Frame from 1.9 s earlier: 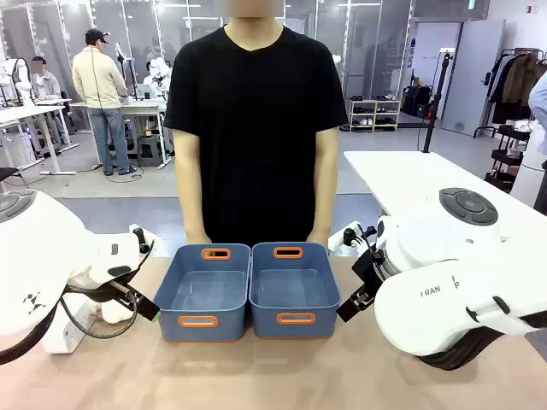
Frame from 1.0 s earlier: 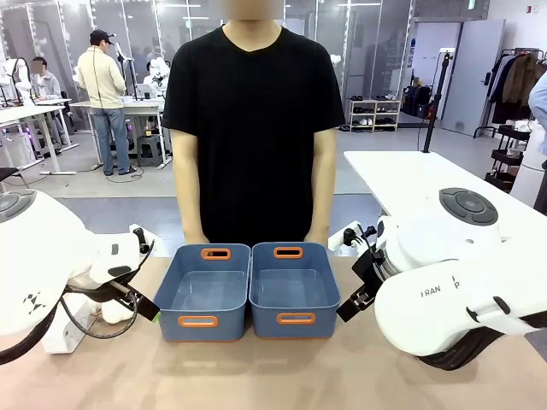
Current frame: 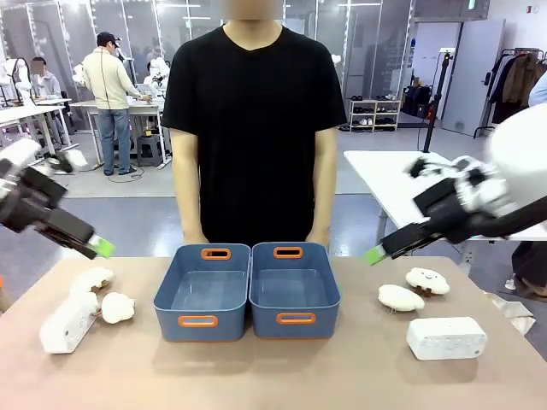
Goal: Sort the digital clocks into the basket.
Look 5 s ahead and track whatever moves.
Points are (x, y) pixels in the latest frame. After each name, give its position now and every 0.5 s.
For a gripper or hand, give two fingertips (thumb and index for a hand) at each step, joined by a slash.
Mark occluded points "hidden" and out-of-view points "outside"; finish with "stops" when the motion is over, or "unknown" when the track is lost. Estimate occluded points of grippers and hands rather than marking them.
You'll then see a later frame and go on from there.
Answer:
white cloud plush toy: (401, 298) (400, 298) (399, 299) (397, 299) (326, 277) (254, 256) (212, 257) (214, 286) stops
hand on the left: (205, 258)/(198, 270) (215, 255)/(209, 267) (226, 252)/(219, 264) (236, 249)/(229, 261) (228, 248)/(222, 260) (220, 248)/(215, 260) (209, 251)/(203, 263) (197, 259)/(190, 271) (200, 265)/(193, 277) (213, 266)/(206, 278) (235, 255)/(228, 267)
hand on the right: (306, 255)/(312, 268) (328, 267)/(336, 280) (349, 278)/(360, 293) (371, 290)/(384, 305) (306, 269)/(315, 283) (240, 248)/(246, 262) (206, 221)/(207, 233) (229, 197)/(223, 207) (291, 218)/(290, 227) (331, 237)/(331, 246) (337, 252)/(340, 264)
robot's left gripper: (108, 252)/(98, 254) outside outside outside outside outside outside outside outside (47, 288)/(19, 280) (48, 324)/(14, 315)
robot's right gripper: (391, 255)/(371, 256) (508, 249)/(522, 224) (537, 263)/outside (544, 266)/outside stops

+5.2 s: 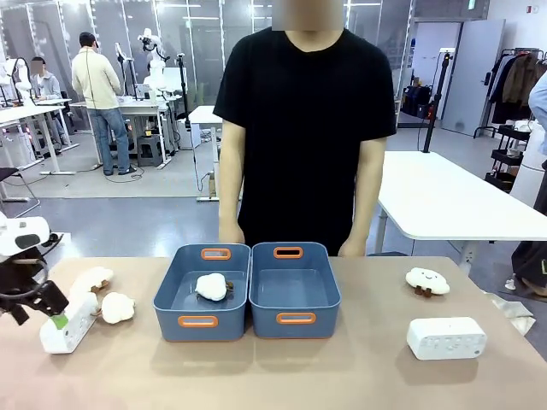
white digital clock: (69, 323) (69, 323) (69, 323) (68, 323) (68, 323) (68, 323) (68, 323) (68, 323) (111, 307) (181, 279) (251, 252)
white cloud plush toy: (92, 281) (92, 281) (96, 281) (106, 277) (151, 252) (193, 263) (207, 305) stops
hand on the left: (242, 249)/(235, 261) (154, 237)/(144, 241) (132, 263)/(113, 267) (121, 278)/(97, 284) (164, 248)/(145, 261) (211, 254)/(193, 269) (231, 279)/(215, 293) (228, 244)/(219, 254) (221, 235)/(214, 243) (209, 241)/(203, 250) (198, 248)/(192, 258)
hand on the right: (339, 258)/(345, 270) (337, 258)/(343, 270) (318, 255)/(324, 267) (304, 252)/(310, 265) (313, 251)/(319, 264) (329, 251)/(334, 261) (339, 253)/(344, 261) (345, 254)/(350, 263) (340, 252)/(347, 262) (329, 248)/(336, 258) (318, 244)/(326, 255)
robot's left gripper: (63, 327)/(27, 322) (89, 333)/(51, 331) (73, 334)/(68, 334) (78, 334)/(58, 333) (78, 334)/(58, 333) (78, 334)/(58, 333) (78, 334)/(58, 333) (78, 334)/(58, 333) (76, 328)/(56, 326) (110, 257)/(89, 258) (263, 260)/(242, 262)

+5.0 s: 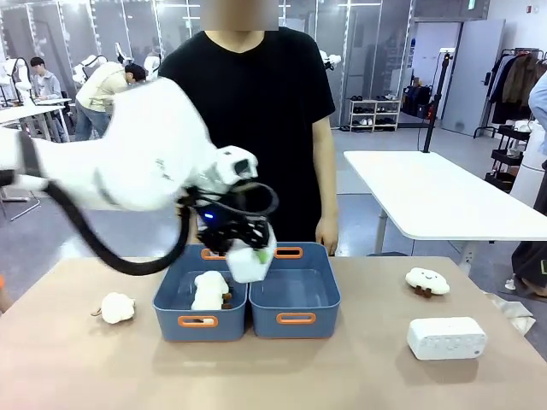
white digital clock: (251, 252) (277, 272) (281, 286) (282, 291) stops
white cloud plush toy: (427, 282) (427, 282) (427, 282) (425, 282) (418, 279) (398, 269) (378, 258) (317, 243) (232, 251) (214, 280) (212, 278)
hand on the left: (198, 248)/(192, 258) outside outside outside outside outside outside (213, 246)/(206, 259) (197, 243)/(190, 255) (202, 245)/(195, 257) (235, 255)/(229, 267)
hand on the right: (318, 244)/(326, 255) (330, 250)/(337, 258) (366, 244)/(371, 251) (391, 258)/(404, 269) (395, 283)/(418, 297) (380, 271)/(399, 286) (365, 258)/(381, 274) (309, 238)/(315, 255) (217, 246)/(219, 261) (225, 254)/(230, 267) (314, 220)/(310, 232)
robot's left gripper: (263, 260)/(242, 262) (292, 276)/(272, 278) (296, 285)/(266, 287) (299, 279)/(262, 281) (267, 251)/(229, 260) (233, 225)/(200, 245) (233, 225)/(200, 245) (221, 208)/(192, 234) (174, 192)/(151, 225) (26, 204)/(30, 248) outside

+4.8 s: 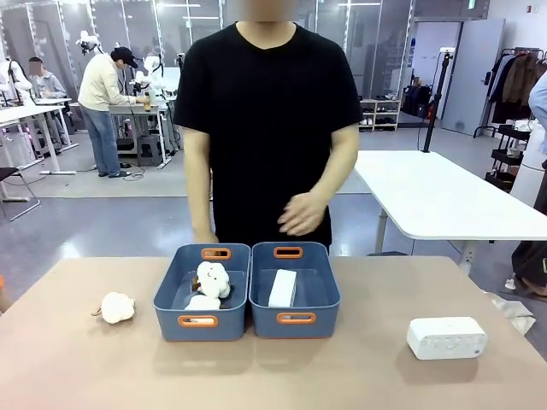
white digital clock: (447, 338) (447, 338) (447, 338) (447, 338) (447, 338) (447, 338) (447, 338) (448, 338) (451, 327) (456, 259) (517, 251)
white cloud plush toy: (117, 307) (117, 307) (117, 307) (117, 307) (117, 307) (122, 308) (139, 296) (155, 261) (169, 224) (224, 290) (227, 295)
hand on the left: (217, 251)/(211, 264) (261, 260)/(255, 272) (241, 270)/(235, 282) (232, 257)/(226, 270) (191, 254)/(183, 263) (156, 278)/(140, 286) (156, 288)/(134, 299) (165, 255)/(147, 267) (182, 216)/(157, 233) (235, 278)/(223, 298) (242, 258)/(226, 269)
hand on the right: (285, 208)/(279, 222) (356, 238)/(358, 248) (338, 239)/(337, 248) (341, 243)/(342, 252) (342, 250)/(347, 259) (342, 249)/(346, 258) (341, 248)/(344, 256) (342, 253)/(349, 261) (349, 254)/(356, 261) (347, 254)/(354, 261) (344, 253)/(349, 259)
robot's right gripper: (544, 265)/outside (544, 265)/outside (531, 255)/(528, 254) (500, 272)/(498, 299) (476, 271)/(487, 304) (438, 298)/(453, 333) (432, 320)/(446, 353) (428, 335)/(439, 360) (433, 322)/(439, 340) (438, 250)/(438, 265) (494, 238)/(492, 249)

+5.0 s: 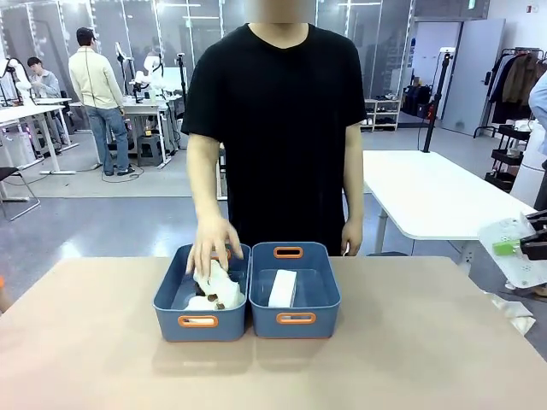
white digital clock: (517, 251) (423, 239) (340, 234) (343, 234) (324, 252) (313, 275) (310, 282) (308, 286) (306, 290) stops
hand on the left: (242, 258)/(226, 269) (211, 258)/(200, 270) (193, 261)/(186, 272) (230, 257)/(223, 270) (236, 246)/(229, 260) (242, 244)/(235, 257) (231, 246)/(225, 258) (222, 248)/(216, 261) (213, 251)/(207, 263) (213, 250)/(207, 263) (224, 248)/(218, 261)
hand on the right: (344, 253)/(349, 259) (337, 244)/(341, 253) (332, 238)/(334, 250) (330, 241)/(333, 253) (345, 249)/(350, 256) outside outside outside (310, 249)/(315, 261) (318, 254)/(324, 266) (324, 257)/(330, 269)
robot's right gripper: (494, 238)/(492, 249) (401, 221)/(395, 226) (332, 229)/(320, 233) (335, 229)/(323, 233) (321, 247)/(306, 250) (313, 273)/(296, 273) (316, 267)/(288, 266) (318, 263)/(288, 262) (318, 263)/(288, 262) (318, 263)/(288, 262) (321, 243)/(293, 232)

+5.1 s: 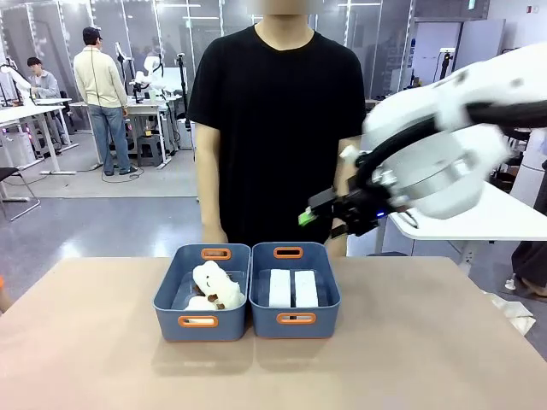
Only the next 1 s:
robot's right gripper: (331, 237)/(305, 221) (431, 257)/(430, 219) (504, 272)/(509, 231)

